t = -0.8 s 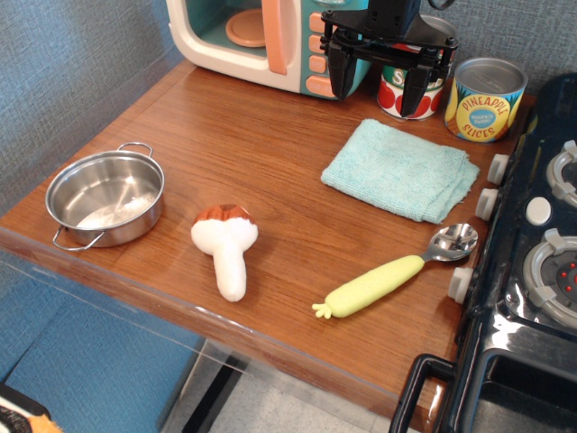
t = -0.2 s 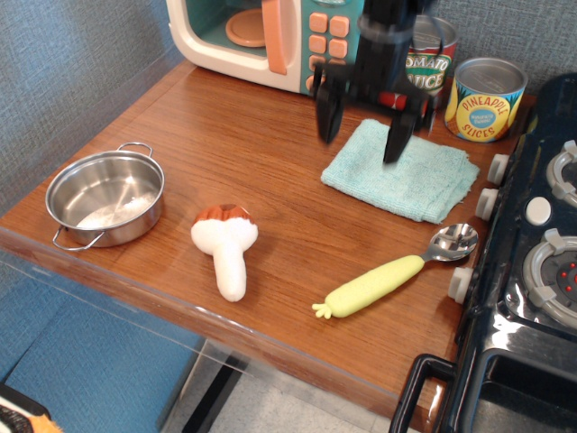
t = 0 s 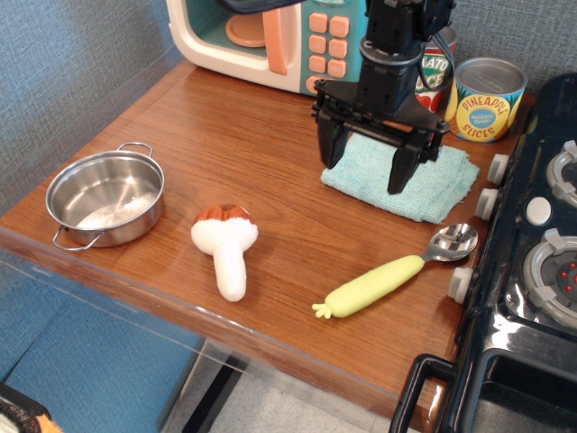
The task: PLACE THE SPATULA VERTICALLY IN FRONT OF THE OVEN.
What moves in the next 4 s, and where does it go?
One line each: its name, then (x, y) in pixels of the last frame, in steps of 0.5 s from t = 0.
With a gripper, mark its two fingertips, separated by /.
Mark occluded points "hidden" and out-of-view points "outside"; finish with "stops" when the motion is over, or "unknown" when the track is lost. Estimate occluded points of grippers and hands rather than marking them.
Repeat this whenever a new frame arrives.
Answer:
green-handled metal spoon: (398, 273) (398, 273) (395, 272) (388, 268) (380, 264) (333, 174) (299, 123) (286, 134) (273, 145)
black robot gripper: (330, 169)/(395, 193) (310, 235)/(371, 273) (303, 279)/(356, 320) (314, 288)/(355, 319) (325, 297)/(354, 317) (287, 212)/(318, 226) (258, 161)/(294, 172) (240, 160)/(288, 172) (222, 159)/(282, 172)

